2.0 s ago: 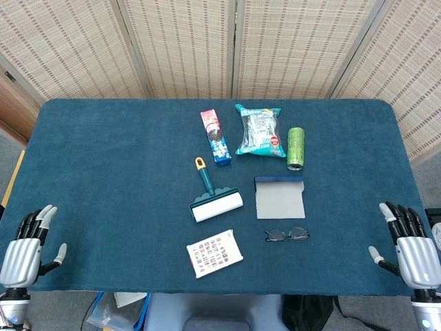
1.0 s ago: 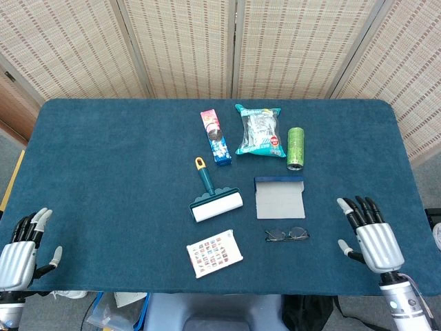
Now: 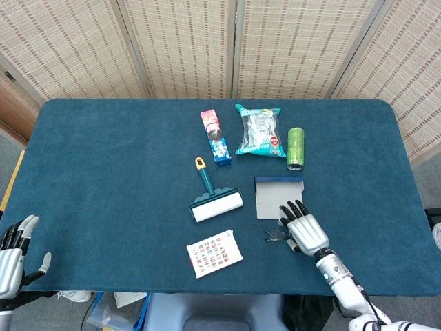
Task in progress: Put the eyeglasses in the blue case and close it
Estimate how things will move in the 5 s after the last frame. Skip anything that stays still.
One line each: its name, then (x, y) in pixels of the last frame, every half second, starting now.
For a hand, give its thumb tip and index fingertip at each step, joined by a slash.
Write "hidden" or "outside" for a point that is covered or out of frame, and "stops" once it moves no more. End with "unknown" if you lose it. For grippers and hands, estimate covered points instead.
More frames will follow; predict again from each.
thin-framed eyeglasses: (287, 234) (285, 234) (286, 234) (288, 228) (287, 203) (285, 199) (282, 203) (279, 203) (276, 197) (278, 186) (277, 185)
right robot hand: (289, 241)/(280, 222) (283, 239)/(276, 223) (284, 238)/(276, 223) (289, 230)/(284, 219) (289, 205)/(284, 191) (287, 202)/(278, 180) (287, 205)/(274, 165) (285, 207)/(274, 174) (276, 200)/(265, 165) (277, 191)/(267, 156) (275, 189)/(265, 154)

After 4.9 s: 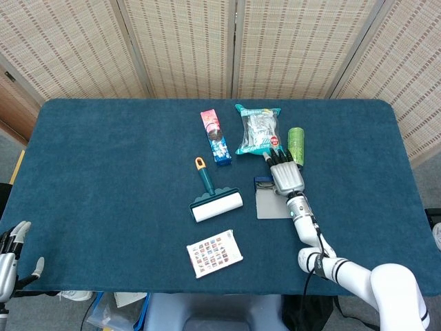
left robot hand: (41, 258)/(30, 223) (45, 257)/(34, 221) (50, 254)/(40, 219) (45, 257)/(34, 221) stops
right robot hand: (274, 188)/(265, 153) (279, 191)/(268, 157) (291, 199)/(279, 161) (273, 192)/(260, 157) (273, 194)/(260, 158) (278, 194)/(265, 158) (274, 196)/(262, 156) (283, 206)/(271, 164) (293, 217)/(280, 177) stops

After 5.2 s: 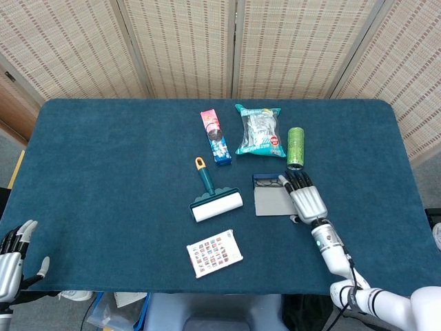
thin-framed eyeglasses: (276, 183) (273, 175) (271, 171) (271, 171) (271, 173) (273, 185) (279, 205) (278, 191) (279, 186) (281, 181) hidden
blue glasses case: (278, 194) (273, 184) (272, 178) (272, 177) (272, 179) (274, 192) (280, 211) (279, 196) (280, 188) (282, 181) (282, 182)
right robot hand: (291, 217)/(280, 177) (287, 205)/(276, 167) (281, 196)/(272, 167) (274, 194)/(271, 175) (275, 196)/(272, 179) (279, 209)/(275, 192) (289, 227)/(286, 210) (285, 212)/(283, 195) (286, 201)/(284, 184) (287, 188)/(285, 169) (289, 176)/(282, 148)

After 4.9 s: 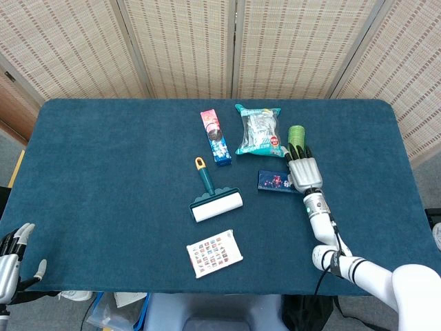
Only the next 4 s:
left robot hand: (44, 261)/(34, 225) (43, 261)/(33, 225) (45, 260)/(35, 224) (45, 260)/(35, 224) (43, 261)/(33, 226) (43, 261)/(33, 225) (45, 259)/(34, 223) (48, 254)/(38, 218) (55, 248)/(46, 212)
right robot hand: (289, 177)/(283, 148) (289, 176)/(281, 148) (288, 179)/(280, 148) (288, 196)/(277, 156) (282, 194)/(276, 166) (279, 193)/(272, 165) (284, 196)/(275, 155) (316, 201)/(315, 158) (358, 226)/(365, 181)

